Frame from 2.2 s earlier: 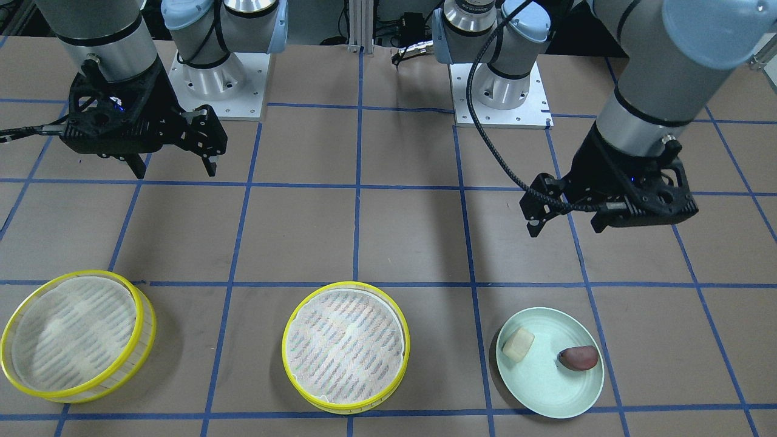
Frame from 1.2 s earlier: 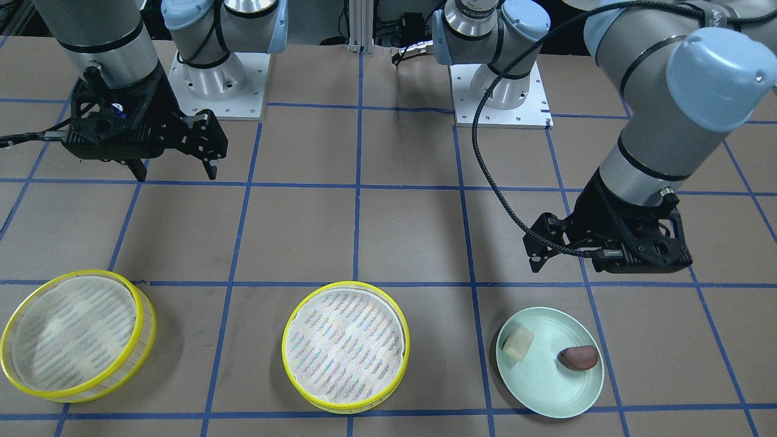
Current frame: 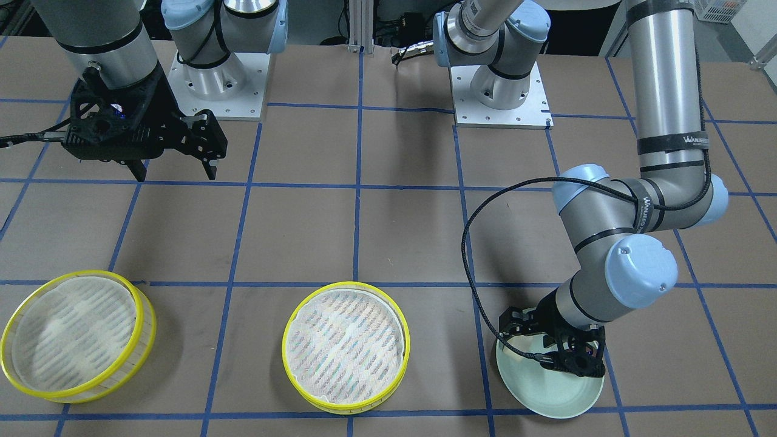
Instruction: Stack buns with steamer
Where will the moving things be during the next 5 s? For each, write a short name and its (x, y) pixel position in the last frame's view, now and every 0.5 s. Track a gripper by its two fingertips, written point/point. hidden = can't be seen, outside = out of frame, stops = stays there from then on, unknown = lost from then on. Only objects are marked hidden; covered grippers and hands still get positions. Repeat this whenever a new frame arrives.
white bun: (518, 345) (510, 349) (502, 353) (463, 350) (395, 340) (365, 341) (364, 349) stops
yellow-rimmed steamer tray: (78, 335) (78, 335) (78, 335) (78, 335) (78, 335) (78, 335) (78, 335) (77, 334) (77, 331) (95, 330) (142, 330)
robot's left gripper: (543, 342)/(504, 335) (530, 344)/(516, 342) (533, 351)/(530, 351) (447, 340)/(446, 341) (374, 331)/(372, 331) (382, 327)/(361, 333) (445, 337)/(399, 348) (578, 351)/(524, 351) (605, 358)/(554, 348) (603, 361)/(555, 348) (592, 359)/(553, 348)
robot's right gripper: (213, 178)/(150, 180) (213, 178)/(150, 180) (213, 178)/(150, 180) (212, 179)/(148, 180) (192, 183)/(127, 187) (87, 229)/(21, 238) (12, 310)/outside (21, 335)/outside (26, 343)/outside (12, 344)/(6, 345) (84, 339)/(78, 339)

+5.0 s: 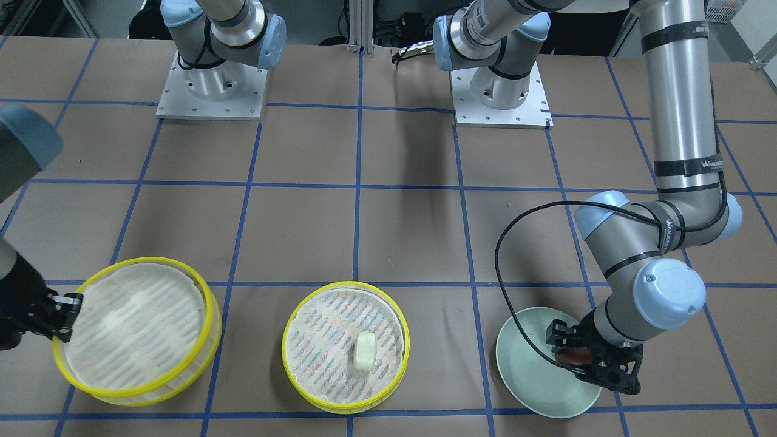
brown bun: (575, 357) (581, 358) (585, 358) (568, 339) (530, 329) (487, 324) (442, 320) (392, 329) (384, 330) stops
yellow-rimmed steamer tray: (137, 330) (237, 331) (332, 331) (342, 333) stops
robot's left gripper: (593, 359)/(553, 348) (584, 357)/(571, 354) (589, 351)/(580, 350) (570, 332)/(563, 333) (533, 320)/(526, 321) (489, 312)/(482, 314) (441, 309)/(435, 311) (390, 320)/(384, 323) (391, 317)/(362, 332) (397, 311)/(356, 330) (451, 304)/(401, 313)
robot's right gripper: (78, 339)/(72, 339) (220, 329)/(215, 328) (270, 321)/(265, 320) (280, 320)/(276, 319) (286, 320)/(281, 319) (286, 322)/(281, 321) (291, 328)/(270, 324) (279, 290)/(221, 288) (237, 204)/(171, 216) (236, 171)/(172, 184) (235, 155)/(172, 166)

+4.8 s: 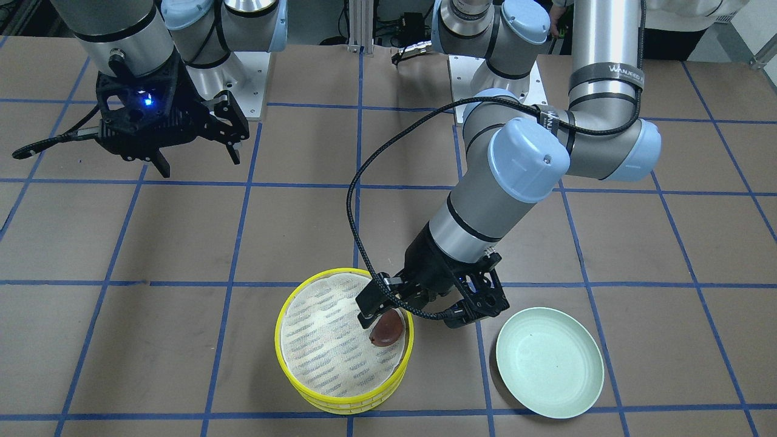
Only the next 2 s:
robot's left gripper: (424, 309)/(377, 320) (541, 280)/(484, 285) (601, 213)/(543, 218) (600, 186)/(542, 190) (600, 185)/(543, 189)
robot's right gripper: (236, 159)/(173, 170) (233, 151)/(169, 156) (228, 150)/(165, 149) (225, 152)/(162, 151) (221, 154)/(158, 152)

